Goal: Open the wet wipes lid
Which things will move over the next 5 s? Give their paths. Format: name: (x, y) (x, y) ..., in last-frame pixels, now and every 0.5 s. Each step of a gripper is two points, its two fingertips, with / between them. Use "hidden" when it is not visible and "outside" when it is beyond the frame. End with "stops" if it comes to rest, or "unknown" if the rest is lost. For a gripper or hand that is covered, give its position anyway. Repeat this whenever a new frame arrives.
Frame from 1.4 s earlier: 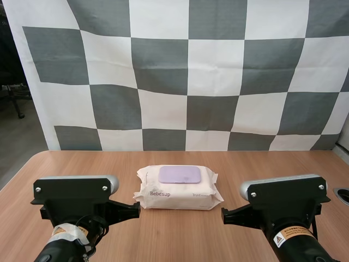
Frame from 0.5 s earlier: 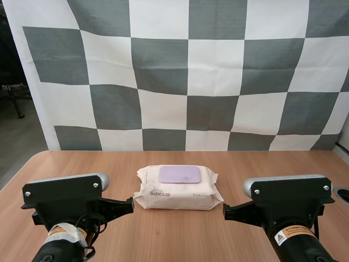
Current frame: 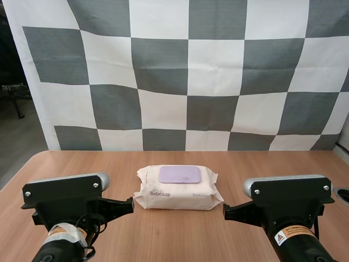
robot's left gripper: (99, 187)/(99, 187) (97, 173)/(97, 173) (86, 132)/(86, 132) (17, 7)/(17, 7) outside (81, 54)/(81, 54) (98, 126)/(98, 126) (118, 151)/(118, 151) (130, 175)/(130, 175) (135, 185)/(135, 185) (136, 185)/(142, 190)
robot's right gripper: (258, 184)/(258, 184) (255, 184)/(255, 184) (261, 165)/(261, 165) (284, 125)/(284, 125) (331, 24)/(331, 24) (303, 38)/(303, 38) (271, 132)/(271, 132) (267, 153)/(267, 153) (258, 149)/(258, 149) (252, 150)/(252, 150) (252, 150)/(252, 150)

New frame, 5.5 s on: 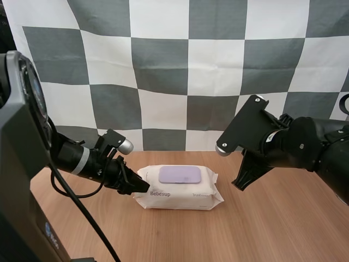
wet wipes pack with purple lid: (178, 188) (178, 188) (179, 188) (179, 188) (179, 188) (179, 188) (181, 188) (182, 190) (183, 193) stops
robot's left gripper: (140, 182)/(148, 190) (149, 189)/(156, 197) (147, 182)/(154, 191) (148, 184)/(155, 192) (154, 184)/(161, 193) (146, 187)/(154, 196) (149, 189)/(153, 193) (159, 193)/(159, 193) (158, 200)/(158, 200) (159, 205)/(159, 205) (158, 206)/(158, 206)
robot's right gripper: (248, 152)/(248, 152) (248, 155)/(248, 155) (248, 156)/(248, 156) (248, 157)/(248, 157) (248, 157)/(248, 157) (248, 157)/(248, 157) (248, 157)/(248, 157) (241, 163)/(241, 163) (201, 185)/(201, 184) (192, 194)/(195, 179) (190, 193)/(193, 178)

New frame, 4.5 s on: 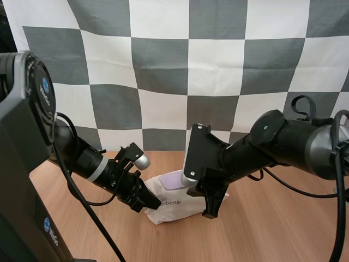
robot's right gripper: (192, 194)/(195, 179) (190, 193)/(193, 178) (187, 192)/(189, 178) (188, 197)/(191, 183) (189, 190)/(192, 177) (188, 188)/(190, 180) (188, 186)/(189, 181) (188, 175)/(189, 174) (191, 163)/(191, 162) (189, 154)/(189, 154) (186, 156)/(186, 156)

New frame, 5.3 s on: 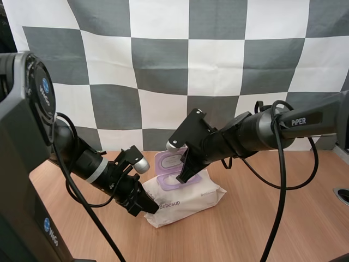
robot's left gripper: (156, 210)/(156, 210) (156, 210)/(156, 210) (156, 210)/(156, 210) (154, 207)/(157, 211) (146, 182)/(156, 191) (125, 138)/(141, 147) (112, 107)/(133, 114) (113, 118)/(138, 129) (111, 140)/(134, 149) (84, 152)/(108, 156) (82, 156)/(105, 165)
robot's right gripper: (185, 159)/(185, 159) (179, 151)/(179, 151) (180, 159)/(180, 159) (180, 159)/(180, 159) (179, 147)/(193, 132) (183, 122)/(202, 105) (201, 125)/(223, 106) (215, 147)/(238, 125) (214, 151)/(237, 129) (219, 169)/(236, 154) (221, 168)/(238, 152)

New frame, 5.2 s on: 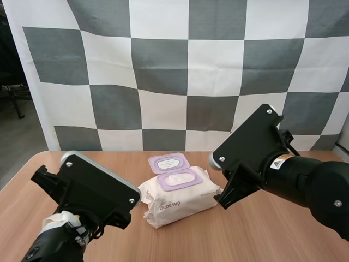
robot's left gripper: (88, 168)/(109, 180) (86, 189)/(108, 195) (76, 188)/(100, 186) (97, 185)/(119, 186) (101, 185)/(122, 187) (111, 186)/(112, 186) (112, 186)/(112, 186) (112, 186)/(112, 186) (108, 186)/(108, 186) stops
robot's right gripper: (223, 168)/(239, 152) (224, 170)/(241, 155) (237, 153)/(237, 153) (229, 163)/(229, 163) (240, 175)/(240, 175) (244, 169)/(244, 169) (256, 161)/(256, 161) (256, 157)/(256, 157) (245, 166)/(245, 166) (265, 144)/(265, 144) (248, 165)/(248, 165)

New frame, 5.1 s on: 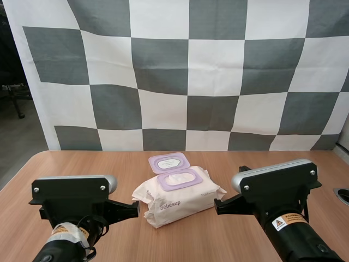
robot's right gripper: (245, 170)/(245, 170) (244, 176)/(244, 176) (243, 176)/(243, 176) (240, 184)/(240, 184) (238, 188)/(238, 188) (242, 177)/(242, 177) (236, 188)/(236, 188) (236, 188)/(236, 188) (240, 188)/(240, 188) (242, 185)/(242, 185) (251, 187)/(251, 187)

